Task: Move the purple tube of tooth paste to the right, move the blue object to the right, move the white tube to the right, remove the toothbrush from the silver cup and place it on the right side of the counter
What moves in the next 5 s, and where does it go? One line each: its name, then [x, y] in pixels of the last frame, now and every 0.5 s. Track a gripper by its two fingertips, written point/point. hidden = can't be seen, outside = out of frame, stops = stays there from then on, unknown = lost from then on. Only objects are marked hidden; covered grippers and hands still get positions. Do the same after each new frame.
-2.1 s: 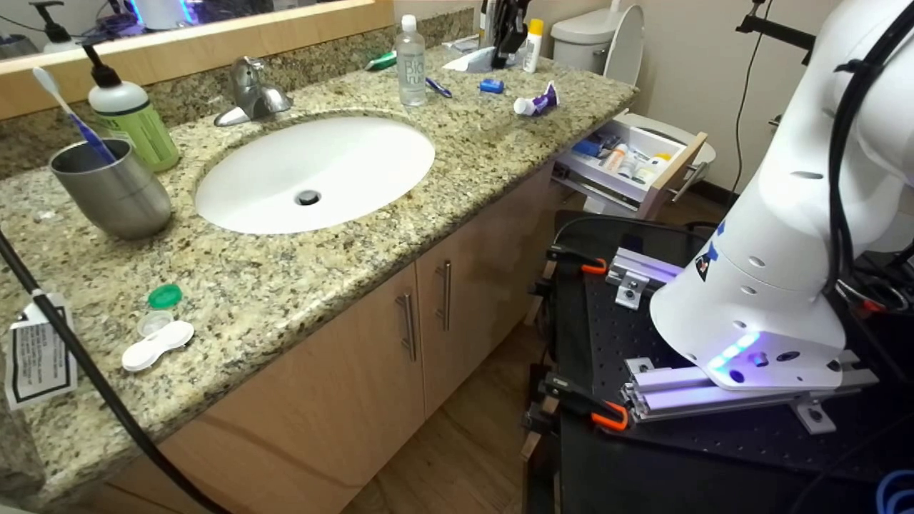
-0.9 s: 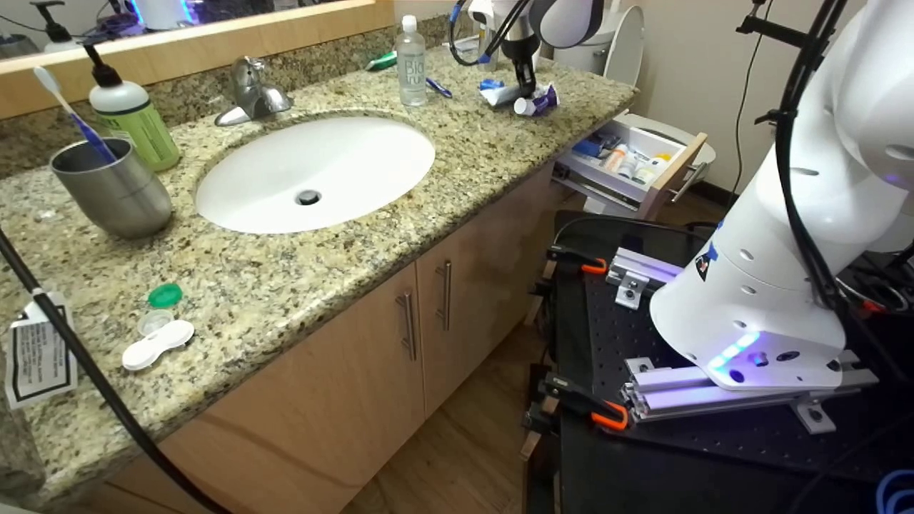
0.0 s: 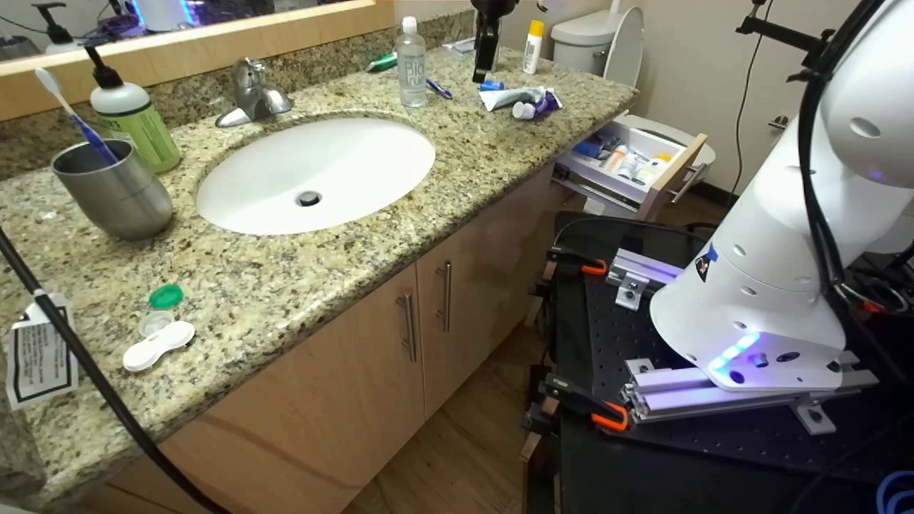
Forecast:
blue and white toothbrush: [94, 140] [94, 140] [94, 140] [94, 140] [94, 140] [94, 140] [94, 140] [94, 140] [70, 151] stops
gripper: [477, 48]/[478, 79] [389, 10]/[396, 41] [325, 4]/[332, 35] [205, 63]/[171, 108] [179, 105]/[128, 143] [158, 86]/[97, 115] [150, 91]/[90, 120] [149, 82]/[92, 108] [114, 80]/[47, 104] [123, 81]/[57, 105] [125, 77]/[57, 100]

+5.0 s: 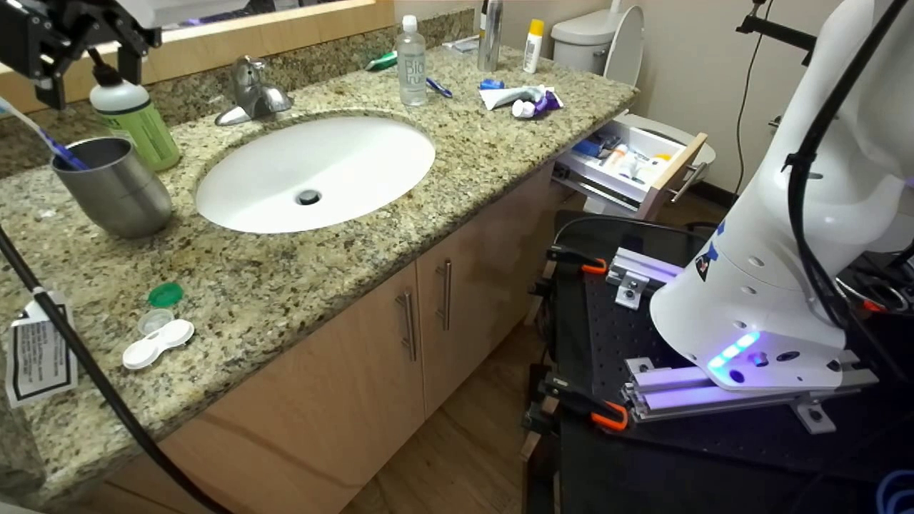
blue and white toothbrush: [64, 153] [64, 153] [64, 153] [64, 153] [76, 149] [89, 146] [99, 143] stops
gripper: [125, 77]/[57, 100] [122, 103]/[62, 135] [87, 104]/[21, 138] [63, 100]/outside [53, 111]/[20, 127] [34, 116]/[30, 117] outside [96, 27]/[52, 43] [124, 52]/[48, 84] [144, 87]/[76, 119] [142, 78]/[72, 107]

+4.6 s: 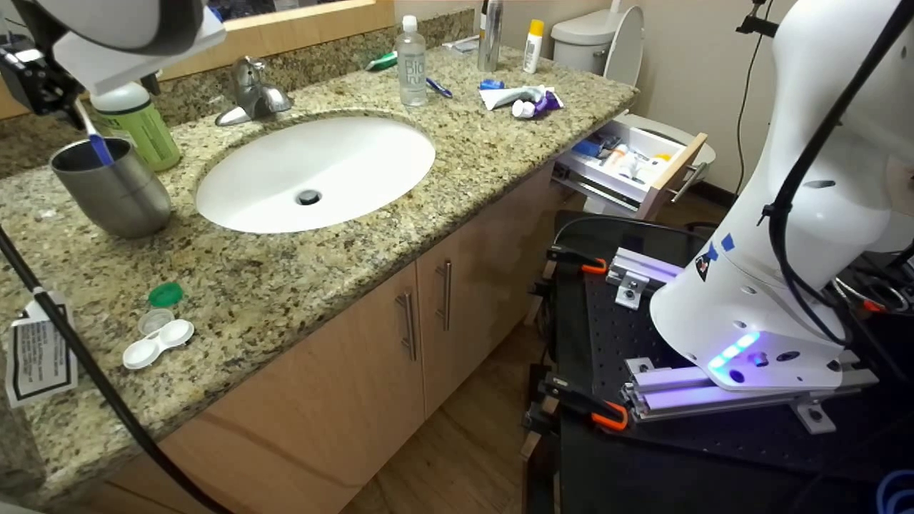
blue and white toothbrush: [99, 143] [99, 143] [99, 143] [100, 142] [103, 142] [81, 134] [49, 123] [33, 84] [30, 50] hidden hidden
gripper: [145, 87]/[76, 120] [143, 79]/[74, 108] [137, 74]/[67, 104] [135, 77]/[71, 103] [110, 84]/[82, 95] [92, 81]/[84, 83] [34, 47]/[23, 48] outside outside outside outside

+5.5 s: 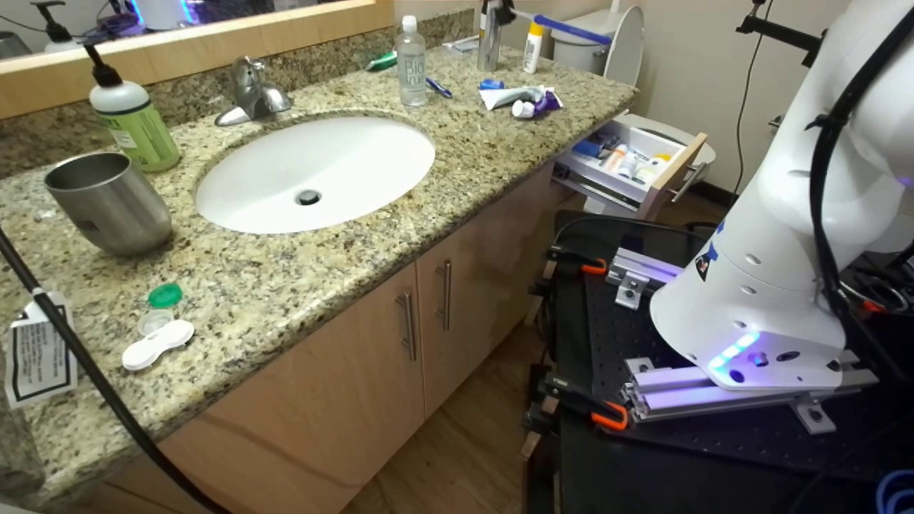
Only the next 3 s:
blue and white toothbrush: [554, 24] [538, 131] [523, 121] [513, 100] [503, 107] [490, 116] [480, 123]
gripper: [507, 16]/[504, 19] [506, 112]/[503, 114] [500, 88]/[496, 90] [504, 60]/[499, 61] [498, 71]/[493, 72] [474, 90]/[466, 90] [502, 41]/[472, 46]

